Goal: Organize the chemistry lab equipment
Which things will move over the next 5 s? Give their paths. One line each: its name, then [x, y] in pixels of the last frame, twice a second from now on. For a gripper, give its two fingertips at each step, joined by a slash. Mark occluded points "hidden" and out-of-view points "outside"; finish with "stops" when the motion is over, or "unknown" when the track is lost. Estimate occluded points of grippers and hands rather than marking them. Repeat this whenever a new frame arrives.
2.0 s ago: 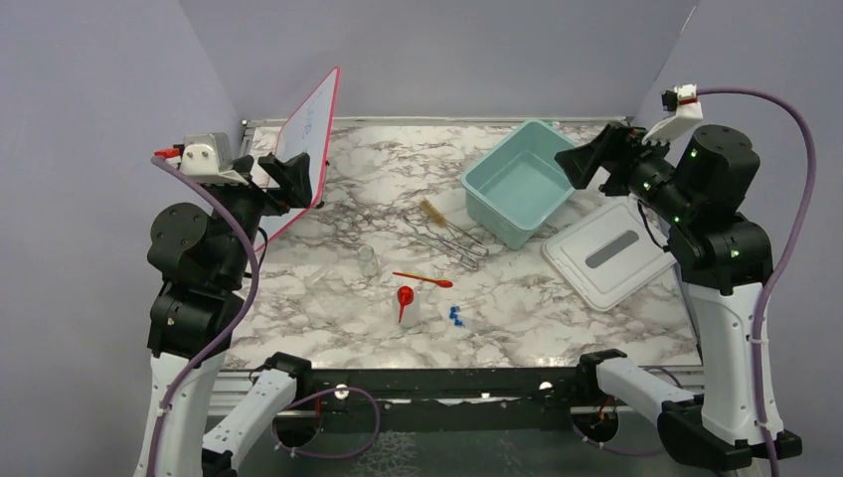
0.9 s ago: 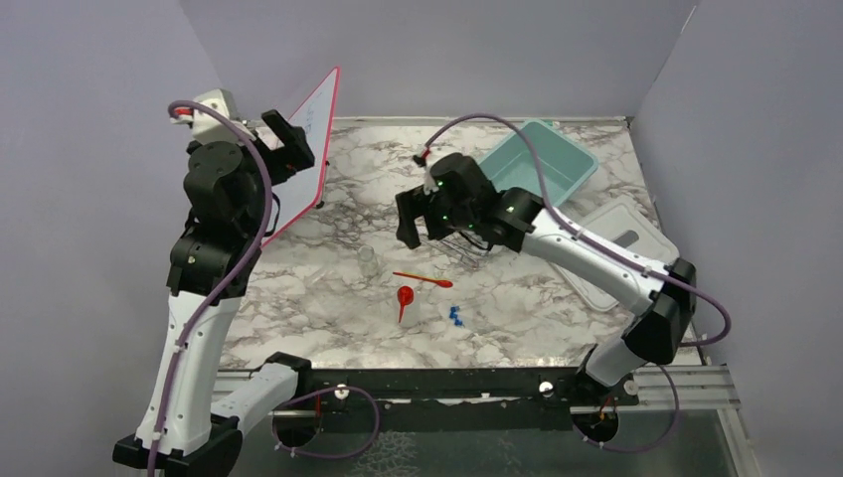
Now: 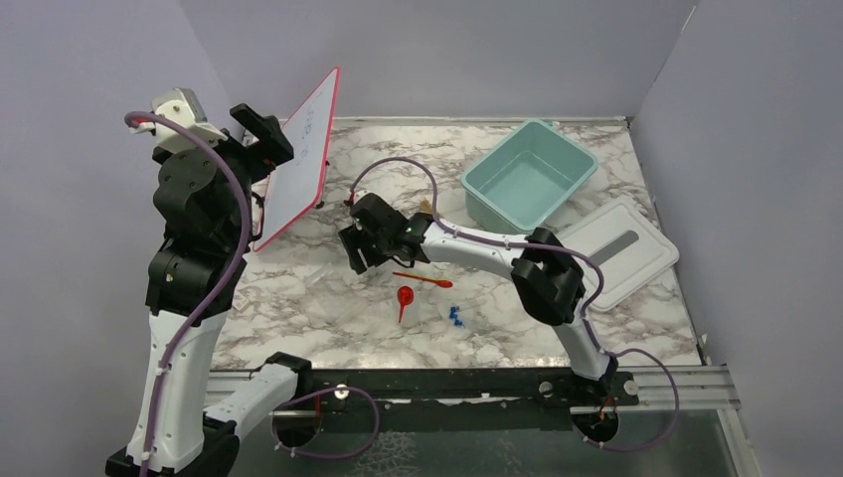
robot's left gripper: [222, 141]/[271, 117] [220, 143]/[270, 120] [220, 144]/[270, 121] [230, 145]/[280, 125] [282, 125]/[331, 121] [342, 115]/[383, 127] [354, 113]/[393, 126] [351, 112]/[391, 125] [337, 112]/[379, 125] [288, 133]/[335, 128] [271, 161]/[318, 152]
robot's right gripper: [353, 265]/[375, 253] [352, 262]/[369, 251] [356, 266]/[371, 256] [373, 194]/[391, 185] [510, 133]/[531, 135] [517, 173]/[534, 175] [515, 167]/[533, 169] [511, 164]/[539, 167] [520, 135]/[552, 139] [414, 252]/[448, 240] [387, 310]/[424, 295]

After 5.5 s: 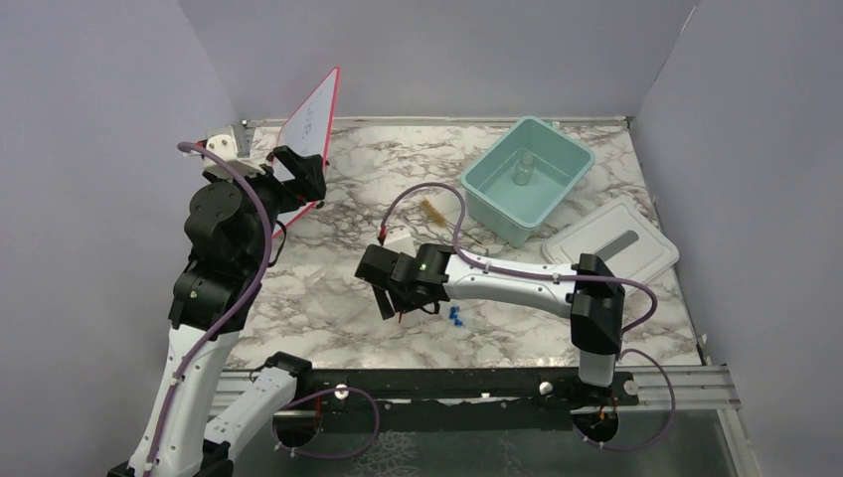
wash bottle with red spout: [406, 306] [404, 304] [468, 183] [525, 154] [515, 173] [509, 174] stops
robot's left gripper: [273, 166]/[318, 155] [277, 171]/[322, 162] [300, 160]/[345, 160] [338, 138]/[378, 143] [352, 125]/[389, 129] [354, 119]/[392, 124] [352, 113]/[391, 119] [348, 110]/[389, 118] [340, 111]/[381, 120] [338, 121]/[378, 129] [337, 122]/[378, 129]
robot's right gripper: [391, 308]/[421, 297] [391, 306]/[414, 295] [445, 180]/[472, 177] [524, 147]/[550, 151] [502, 175]/[525, 177] [498, 178]/[520, 178] [495, 168]/[523, 169] [500, 138]/[526, 140] [439, 200]/[460, 192] [439, 244]/[450, 238] [439, 253]/[445, 248]

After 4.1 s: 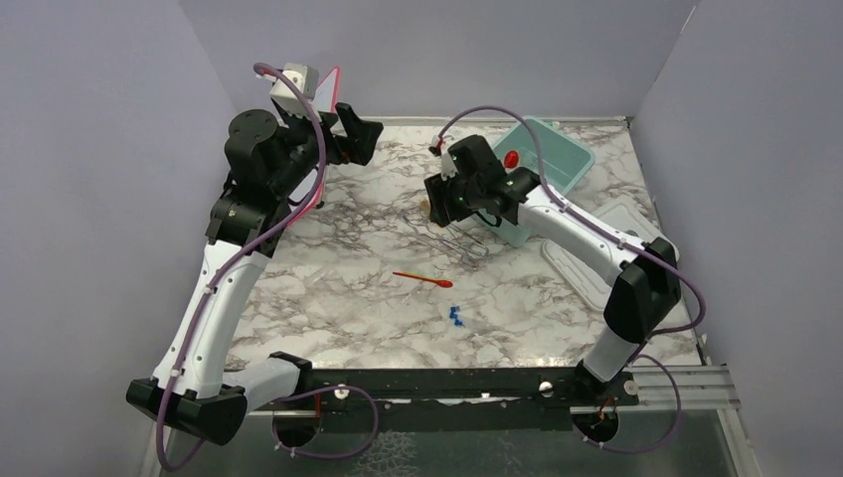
clear glass tube: [457, 252] [457, 252] [457, 252] [457, 252] [448, 234] [473, 171] [528, 110] [533, 189] [525, 199] [529, 204] [532, 203]
robot's left gripper: [340, 115]/[381, 123] [337, 122]/[378, 129] [338, 122]/[378, 129] [338, 123]/[379, 129] [335, 125]/[376, 131] [332, 127]/[373, 134] [345, 142]/[384, 149] [359, 146]/[397, 158] [367, 133]/[406, 145] [362, 128]/[402, 141] [361, 127]/[401, 141]
robot's right gripper: [434, 216]/[451, 208] [439, 246]/[448, 241] [439, 253]/[445, 249] [437, 250]/[438, 250] [422, 237]/[423, 237] [436, 175]/[436, 174] [549, 126]/[550, 126] [544, 173]/[544, 173] [532, 192]/[533, 192] [528, 194]/[535, 200] [518, 145]/[532, 151]

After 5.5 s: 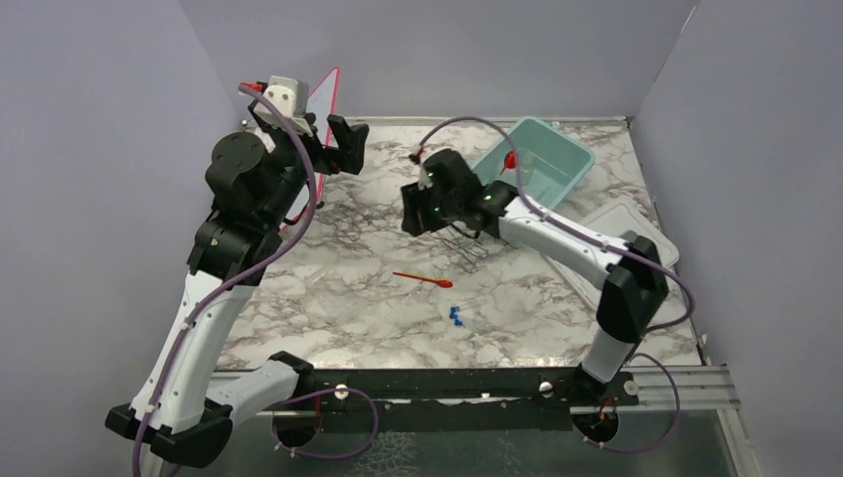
robot's left gripper: [316, 114]/[365, 124] [286, 114]/[340, 121] [290, 119]/[342, 125] [289, 120]/[341, 127] [290, 122]/[342, 128] [290, 123]/[342, 129] [292, 123]/[343, 129] [322, 140]/[366, 145] [331, 139]/[373, 145] [360, 144]/[397, 153] [362, 137]/[398, 147]
robot's right gripper: [404, 227]/[422, 220] [375, 286]/[388, 281] [379, 284]/[387, 282] [374, 283]/[388, 279] [366, 277]/[377, 274] [376, 274]/[376, 274] [396, 215]/[396, 215] [524, 138]/[524, 138] [544, 176]/[544, 176] [534, 185]/[535, 185] [531, 170]/[540, 175]

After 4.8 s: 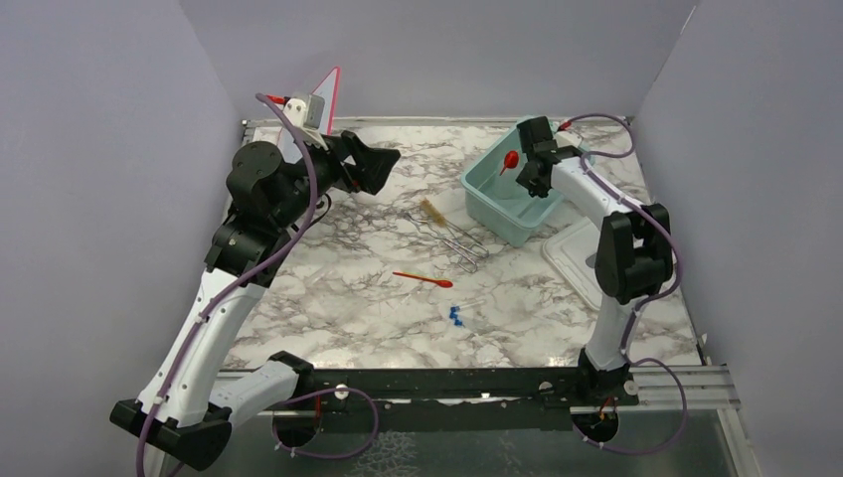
test tube brush: [447, 224] [447, 224] [447, 224] [447, 224] [447, 224] [447, 224] [442, 179] [511, 134] [553, 165] [541, 199] [541, 206]
robot's left gripper: [362, 140]/[398, 150] [360, 135]/[397, 146] [353, 136]/[392, 146] [351, 136]/[390, 146] [347, 135]/[387, 146] stops
robot's right gripper: [530, 184]/[538, 189] [510, 147]/[525, 152] [428, 208]/[446, 199] [445, 224]/[451, 221] [449, 230]/[452, 228] [447, 230]/[447, 230] [444, 195]/[444, 195] [491, 145]/[491, 145] [552, 161]/[552, 161] [541, 186]/[545, 188] [533, 167]/[545, 172]

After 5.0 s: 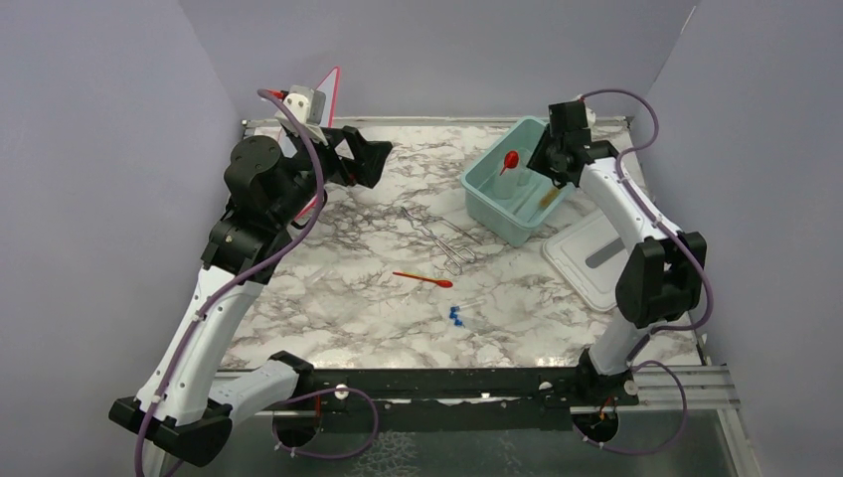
metal crucible tongs: [440, 240] [440, 240] [440, 240] [440, 240] [439, 243] [439, 241] [440, 222] [440, 208] [438, 200] [436, 190] [435, 190]
robot's left gripper: [347, 130]/[389, 142] [343, 129]/[386, 140] [345, 129]/[387, 139] [349, 130]/[391, 141] [350, 132]/[392, 143] [356, 150]/[396, 158] [377, 179]/[409, 181] [422, 189]/[443, 187] [441, 179]/[442, 179] [437, 171]/[437, 171] [438, 172]/[438, 172]
robot's right gripper: [532, 165]/[544, 171] [438, 171]/[458, 165] [400, 203]/[416, 195] [394, 209]/[406, 203] [401, 212]/[402, 212] [407, 200]/[407, 200] [415, 166]/[415, 166] [429, 140]/[430, 140] [434, 139]/[434, 139] [439, 181]/[463, 180] [424, 199]/[430, 198]

